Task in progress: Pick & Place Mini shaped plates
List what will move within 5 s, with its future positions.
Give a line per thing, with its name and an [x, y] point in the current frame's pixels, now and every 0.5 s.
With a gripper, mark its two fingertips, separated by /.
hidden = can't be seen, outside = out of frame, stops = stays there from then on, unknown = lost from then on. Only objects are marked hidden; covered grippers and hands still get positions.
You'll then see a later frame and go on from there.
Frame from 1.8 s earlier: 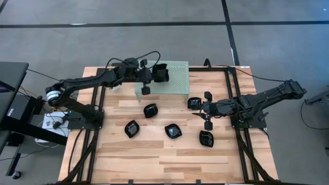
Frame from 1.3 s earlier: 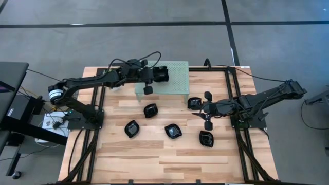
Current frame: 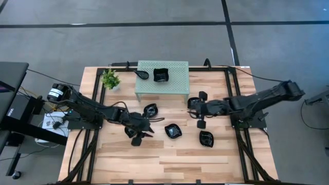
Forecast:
black leaf-shaped mini plate: [194, 103] [194, 103] [194, 102] [195, 104] [189, 109] [180, 113] [180, 95] [182, 82] stops
robot's right gripper: [187, 112]/[188, 109] [194, 109]/[196, 105] [196, 111]/[197, 105] [197, 109]/[197, 107] [191, 118]/[191, 118] [181, 118]/[181, 118] [182, 99]/[182, 99] [185, 86]/[185, 86] [184, 86]/[183, 84] [179, 108]/[179, 104] [172, 144]/[171, 140]

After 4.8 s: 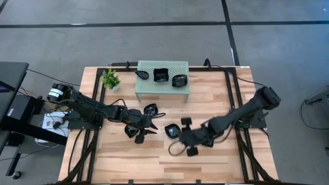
black leaf-shaped mini plate: [173, 131] [173, 131] [173, 131] [173, 131] [170, 130] [170, 124] [175, 101] [180, 77] [179, 78] stops
robot's right gripper: [178, 140]/[177, 135] [168, 139]/[169, 135] [170, 141]/[170, 137] [171, 141]/[172, 137] [171, 138]/[172, 136] [172, 136]/[172, 136] [181, 125]/[180, 125] [185, 86]/[185, 86] [183, 84]/[183, 84] [184, 90]/[183, 86] [193, 127]/[194, 124]

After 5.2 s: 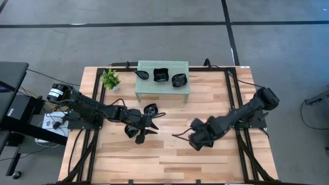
black leaf-shaped mini plate: [206, 139] [206, 139] [206, 139] [205, 139] [187, 139] [179, 117] [178, 99] [178, 83] [179, 80] stops
robot's left gripper: [159, 130]/[158, 133] [159, 129]/[158, 133] [161, 124]/[161, 127] [161, 124]/[161, 127] [162, 124]/[161, 127] [162, 124]/[161, 127] [162, 124]/[161, 127] [162, 124]/[161, 127] [162, 124]/[161, 127] [160, 133]/[159, 137] [155, 122]/[155, 125]
robot's right gripper: [198, 135]/[201, 132] [198, 146]/[201, 143] [197, 145]/[200, 142] [202, 142]/[204, 141] [190, 145]/[190, 145] [183, 123]/[183, 123] [186, 91]/[186, 91] [184, 85]/[184, 85] [183, 87]/[183, 84] [187, 105]/[186, 101] [183, 123]/[183, 119]

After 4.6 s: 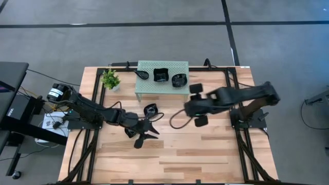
black leaf-shaped mini plate: [151, 110] [151, 110] [151, 110] [151, 110] [152, 112] [154, 114] [158, 117] [162, 119] [165, 122] [167, 123] [170, 119]
robot's left gripper: [159, 135]/[158, 138] [153, 119]/[154, 122] [150, 115]/[151, 118] [150, 115]/[151, 118] [148, 114]/[149, 117] [154, 124]/[154, 124] [159, 128]/[159, 128] [161, 126]/[161, 127] [161, 126]/[161, 127] [163, 126]/[162, 127] [161, 122]/[161, 126]
robot's right gripper: [189, 106]/[188, 102] [181, 126]/[180, 123] [174, 120]/[174, 117] [169, 118]/[169, 114] [169, 119]/[169, 112] [167, 123]/[166, 117] [166, 129]/[165, 125] [166, 129]/[165, 125] [166, 126]/[166, 125] [166, 126]/[166, 126] [172, 129]/[172, 129]

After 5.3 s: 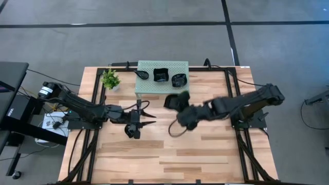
black leaf-shaped mini plate: [172, 102] [177, 84] [178, 80] stops
black leaf-shaped mini plate: [132, 129] [132, 129] [132, 129] [132, 129] [132, 129] [132, 129] [132, 129] [137, 130] [142, 131] [155, 131] [157, 131]
robot's left gripper: [157, 118]/[157, 121] [156, 118]/[156, 122] [156, 118]/[156, 122] [156, 118]/[156, 122] [157, 128]/[156, 131] [142, 127]/[143, 129] [123, 127]/[125, 128] [126, 127]/[128, 129] [137, 129]/[137, 129] [150, 125]/[150, 125] [152, 126]/[152, 126]
robot's right gripper: [175, 109]/[175, 109] [180, 88]/[180, 88] [179, 88]/[179, 87] [178, 91]/[178, 88] [181, 124]/[179, 121] [188, 138]/[187, 135] [175, 133]/[174, 130] [170, 133]/[168, 128] [163, 138]/[160, 132] [157, 141]/[155, 137] [160, 140]/[158, 137]

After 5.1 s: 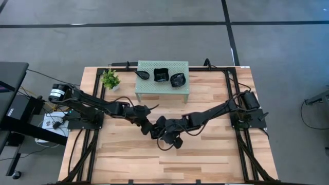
black leaf-shaped mini plate: [157, 131] [157, 131] [159, 131] [161, 131] [168, 118] [175, 92] [177, 80] stops
robot's left gripper: [153, 126]/[153, 126] [153, 126]/[153, 126] [154, 125]/[154, 125] [154, 124]/[154, 125] [154, 122]/[155, 124] [158, 123]/[158, 126] [158, 123]/[158, 126] [158, 123]/[158, 125] [152, 111]/[152, 114] [130, 102]/[130, 105] [125, 105]/[125, 108]
robot's right gripper: [160, 139]/[158, 136] [160, 138]/[158, 136] [160, 135]/[160, 135] [162, 138]/[162, 137] [169, 132]/[169, 131] [177, 95]/[177, 95] [177, 85]/[177, 85] [179, 84]/[178, 81] [193, 94]/[192, 90] [200, 96]/[200, 92] [204, 102]/[204, 99]

